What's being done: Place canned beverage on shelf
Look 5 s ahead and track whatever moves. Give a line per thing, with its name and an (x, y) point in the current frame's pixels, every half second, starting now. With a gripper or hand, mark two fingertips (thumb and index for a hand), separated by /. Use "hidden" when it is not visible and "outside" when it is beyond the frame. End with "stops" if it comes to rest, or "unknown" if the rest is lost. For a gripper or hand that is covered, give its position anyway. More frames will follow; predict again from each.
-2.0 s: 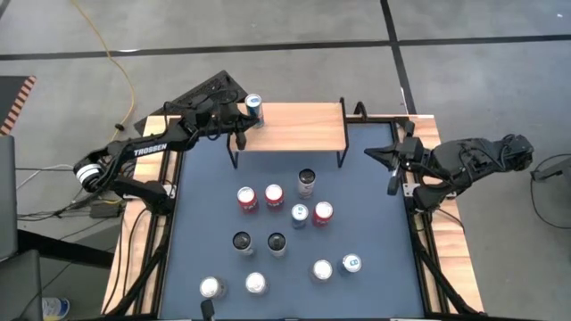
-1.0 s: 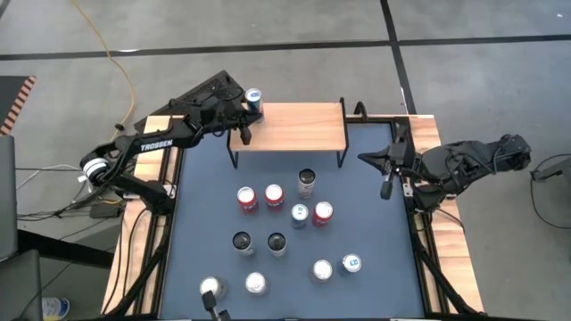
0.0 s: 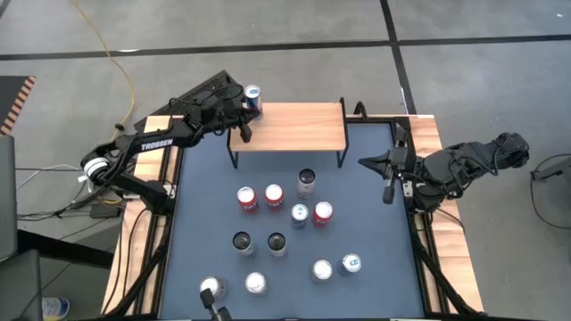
tall white can with black lid: (306, 184) (306, 184) (306, 184) (306, 184) (306, 184) (306, 184) (306, 184) (306, 184) (305, 184) (302, 167) (298, 145)
robot's left gripper: (259, 112)/(259, 112) (259, 111)/(259, 111) (258, 108)/(258, 108) (263, 122)/(263, 122) (257, 144)/(257, 144) (239, 158)/(239, 160) (236, 160)/(233, 167) stops
robot's right gripper: (359, 161)/(359, 161) (356, 163)/(356, 163) (352, 165)/(352, 165) (349, 171)/(349, 171) (329, 182)/(335, 165) (306, 178)/(311, 160) (303, 184)/(307, 167) (298, 186)/(302, 168) (300, 182)/(303, 170) (298, 176)/(301, 164) (292, 158)/(295, 145)

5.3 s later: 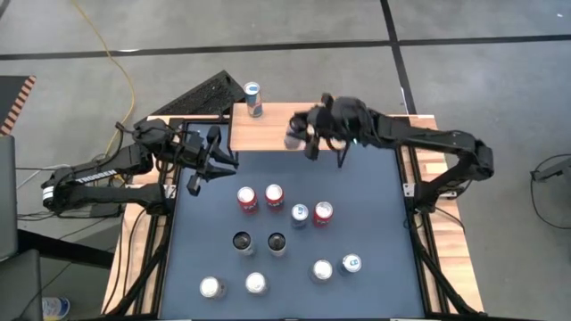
tall white can with black lid: (295, 132) (288, 119) (282, 107) (277, 99) stops
robot's right gripper: (289, 128)/(294, 115) (278, 99)/(283, 87) (273, 92)/(277, 81) (272, 88)/(276, 78) (272, 88)/(276, 78) (272, 89)/(277, 79) (272, 90)/(276, 79) (269, 94)/(273, 83) (269, 96)/(273, 82) (267, 96)/(272, 79) (270, 84)/(276, 64)

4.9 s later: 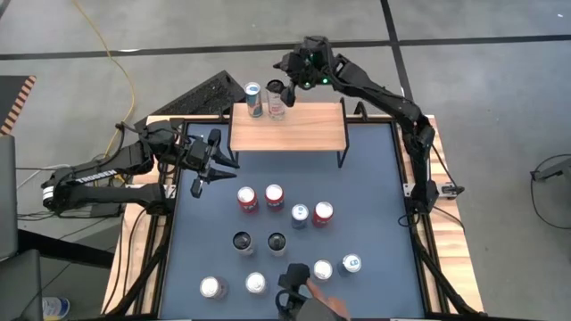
robot's left gripper: (239, 167)/(236, 174) (228, 162)/(225, 170) (227, 163)/(225, 170) (228, 159)/(226, 166) (228, 158)/(227, 165) (228, 159)/(227, 166) (228, 159)/(227, 166) (228, 157)/(227, 164) (228, 166)/(226, 173) (228, 179)/(223, 189) (226, 189)/(220, 199)
robot's right gripper: (268, 86)/(274, 66) (315, 88)/(319, 69) (305, 124)/(310, 107) (291, 116)/(293, 112) (282, 114)/(282, 114) (277, 111)/(277, 111) (279, 108)/(279, 108) (279, 108)/(279, 108) (305, 134)/(305, 132) (332, 182)/(334, 165) (327, 206)/(329, 188)

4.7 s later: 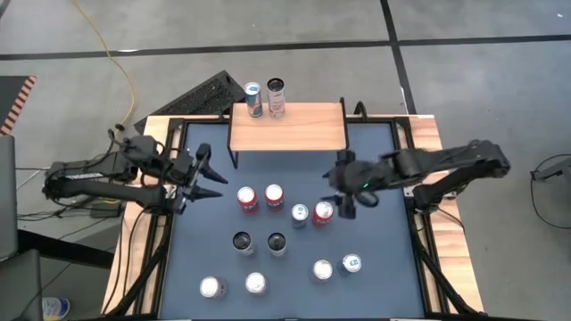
robot's right gripper: (321, 196)/(322, 177) (325, 216)/(325, 199) (322, 221)/(322, 204) (321, 221)/(319, 202) (323, 221)/(319, 200) (318, 208)/(319, 187) (323, 241)/(322, 217) (319, 278)/(318, 253) (322, 283)/(321, 259) (326, 281)/(321, 257) (327, 280)/(320, 257)

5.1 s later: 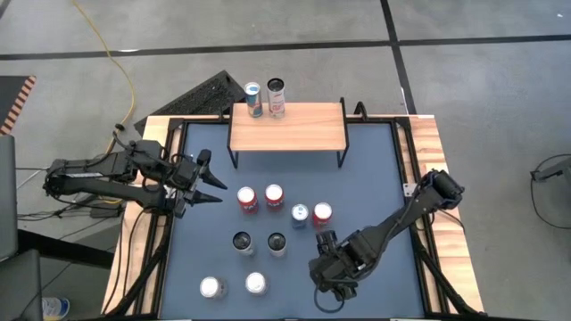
silver soda can with red lettering: hidden hidden hidden hidden hidden hidden (308, 156) (307, 137) (306, 114) (306, 103) (305, 104)
robot's left gripper: (227, 189)/(222, 200) (227, 189)/(222, 200) (227, 190)/(222, 200) (227, 190)/(222, 200) (226, 190)/(222, 200) (227, 190)/(222, 200) (226, 190)/(222, 200) (227, 187)/(223, 198) (229, 181)/(226, 192) stops
robot's right gripper: (327, 280)/(320, 257) (328, 281)/(316, 259) (325, 280)/(313, 259) (326, 279)/(316, 260) (317, 273)/(314, 254) (317, 252)/(315, 232) (310, 181)/(309, 161) (308, 117)/(309, 99) (308, 108)/(308, 92) stops

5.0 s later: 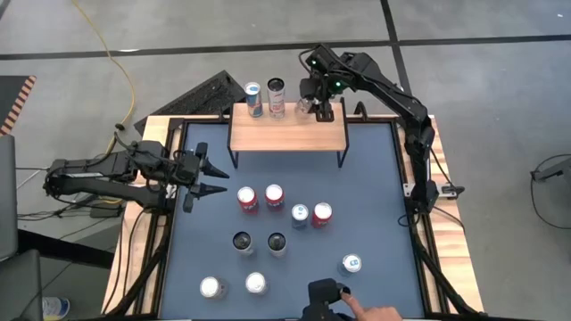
hand on the right: (343, 319)/(342, 293) (344, 319)/(344, 294) (341, 319)/(340, 292) (345, 319)/(347, 290) (349, 319)/(352, 288) (357, 317)/(362, 283) outside outside outside outside outside
robot's right gripper: (309, 110)/(307, 94) (310, 111)/(308, 96) (307, 114)/(307, 98) (308, 113)/(309, 96) (310, 113)/(311, 94) (322, 103)/(325, 85) (327, 112)/(327, 110) (310, 116)/(310, 116) (315, 109)/(315, 109) (312, 112)/(312, 112) (313, 107)/(313, 107)

